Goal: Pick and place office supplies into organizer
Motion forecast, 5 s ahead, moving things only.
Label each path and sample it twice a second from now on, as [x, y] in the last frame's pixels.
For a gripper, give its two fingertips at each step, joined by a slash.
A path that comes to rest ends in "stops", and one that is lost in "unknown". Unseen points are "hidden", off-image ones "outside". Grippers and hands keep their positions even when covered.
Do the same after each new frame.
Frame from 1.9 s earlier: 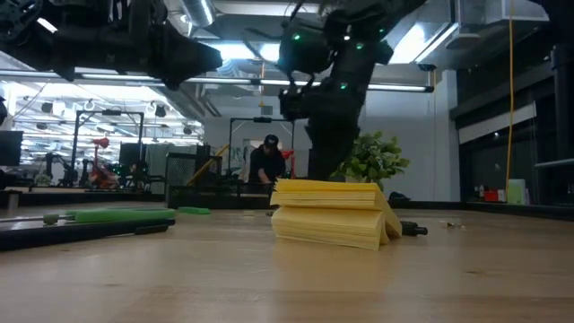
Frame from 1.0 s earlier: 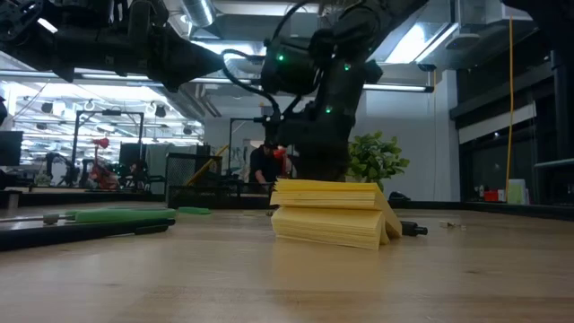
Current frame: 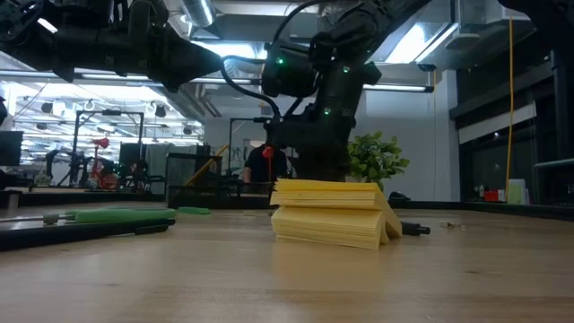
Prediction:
yellow pencil: [320, 214] [320, 214] [320, 214] [317, 214] [314, 214] [312, 214] [311, 214] [310, 214] [308, 214] stops
robot's right gripper: [305, 222]/[309, 221] [308, 234]/[312, 233] [308, 233]/[311, 232] [308, 233]/[311, 232] [308, 233]/[309, 232] [306, 224]/[307, 223] [304, 219]/[305, 219] [299, 211]/[300, 211] [289, 200]/[289, 201] [306, 205]/[307, 205] [298, 199]/[300, 202]

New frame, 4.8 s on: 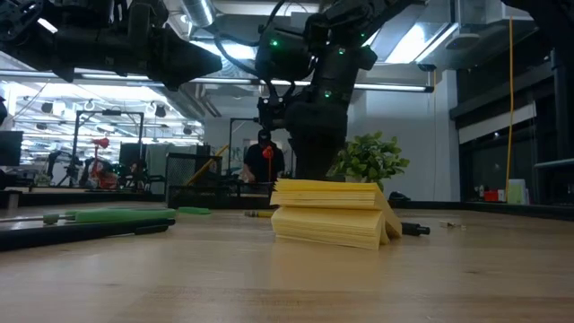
robot's left gripper: [222, 66]/[221, 60] [222, 65]/[221, 59] [222, 67]/[221, 61] [222, 70]/[221, 64] [216, 66]/[214, 62] [206, 71]/[204, 67] stops
robot's right gripper: [298, 202]/[300, 203] [288, 177]/[291, 181] [287, 191]/[288, 193] [307, 218]/[307, 218] [306, 221]/[306, 221] [305, 223]/[306, 223] [305, 224]/[305, 223] [306, 223]/[306, 223] [305, 219]/[305, 219] stops

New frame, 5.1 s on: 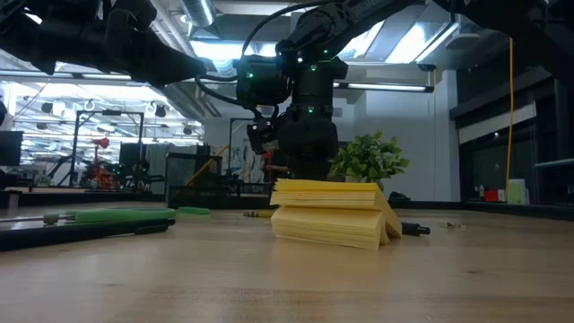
yellow pencil: [303, 214] [305, 212] [295, 195] [284, 211] [281, 216] stops
robot's left gripper: [206, 71]/[204, 67] [206, 71]/[204, 67] [206, 71]/[204, 67] [198, 43]/[195, 39] [193, 49]/[190, 44] [190, 55]/[185, 50] [191, 66]/[187, 61] [197, 154]/[194, 155] [203, 190]/[194, 196] [194, 212]/[183, 216] [187, 213]/[180, 214]
robot's right gripper: [305, 217]/[306, 217] [307, 212]/[307, 212] [295, 196]/[295, 197] [274, 157]/[275, 157] [258, 112]/[258, 112] [257, 145]/[257, 146] [280, 106]/[280, 107] [298, 131]/[298, 132] [302, 121]/[301, 122] stops

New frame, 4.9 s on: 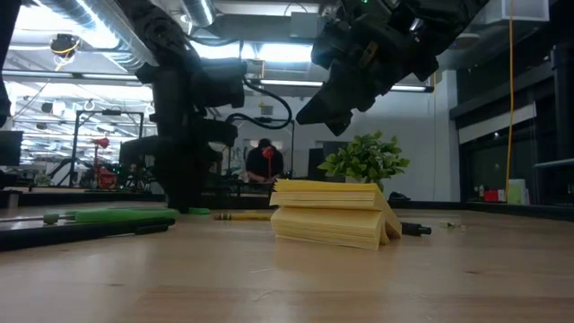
green eraser: [194, 211] [201, 189] [208, 168] [211, 157] [209, 160] [206, 163] [202, 169] [197, 177] [199, 197] hidden hidden
robot's left gripper: [186, 216]/[177, 217] [197, 190]/[193, 190] [208, 144]/[207, 146] [204, 147]/[204, 149] [196, 164]/[197, 166] [198, 164]/[199, 165] [192, 174]/[194, 175] [189, 177]/[190, 179] [190, 178]/[192, 180] [222, 148]/[223, 148] [224, 85]/[223, 82]

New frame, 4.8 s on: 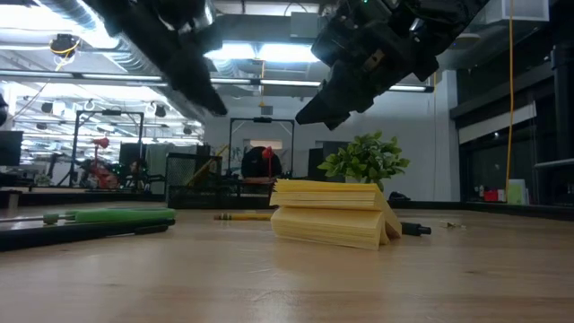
green-handled scissors: [84, 217] [84, 217] [84, 217] [85, 217] [84, 216] [75, 215] [108, 182] [157, 111] [161, 82] [166, 95] [172, 91]
robot's left gripper: [226, 113]/[226, 112] [206, 84]/[204, 80] [176, 121]/[171, 117] [143, 194]/[137, 198] [136, 221]/[129, 225] [137, 222]/[136, 223] [173, 176]/[173, 176] [185, 72]/[185, 73] [156, 46]/[157, 47] [159, 65]/[160, 65] [170, 57]/[171, 57]
robot's right gripper: [300, 117]/[298, 119] [300, 117]/[299, 119] [301, 116]/[299, 118] [301, 117]/[300, 119] [302, 118]/[300, 119] [302, 118]/[300, 119] [302, 118]/[300, 119] [302, 118]/[300, 119] [301, 117]/[300, 118] [293, 106]/[292, 107] [283, 92]/[282, 94]

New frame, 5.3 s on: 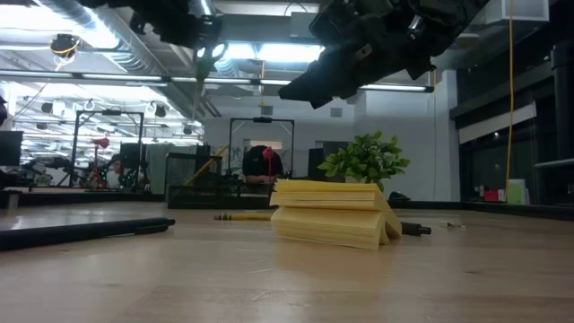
green-handled scissors: [202, 76] [195, 103] [200, 123] [205, 138] [210, 153] [209, 161] stops
robot's left gripper: [199, 47]/[200, 47] [187, 72]/[188, 72] [197, 95]/[198, 95] [207, 114]/[209, 115] [212, 113]/[217, 116] [204, 88]/[213, 92] [203, 44]/[212, 46] [197, 48]/[201, 45] [171, 76]/[174, 73] [167, 77]/[170, 76] [167, 80]/[170, 78]
robot's right gripper: [282, 91]/[281, 93] [282, 92]/[281, 93] [282, 95]/[281, 96] [282, 95]/[281, 96] [282, 94]/[281, 95] [283, 97]/[282, 98] [288, 105]/[287, 107] [289, 91]/[285, 97] [279, 147]/[274, 152] [274, 200]/[270, 201] [273, 205]/[271, 206]

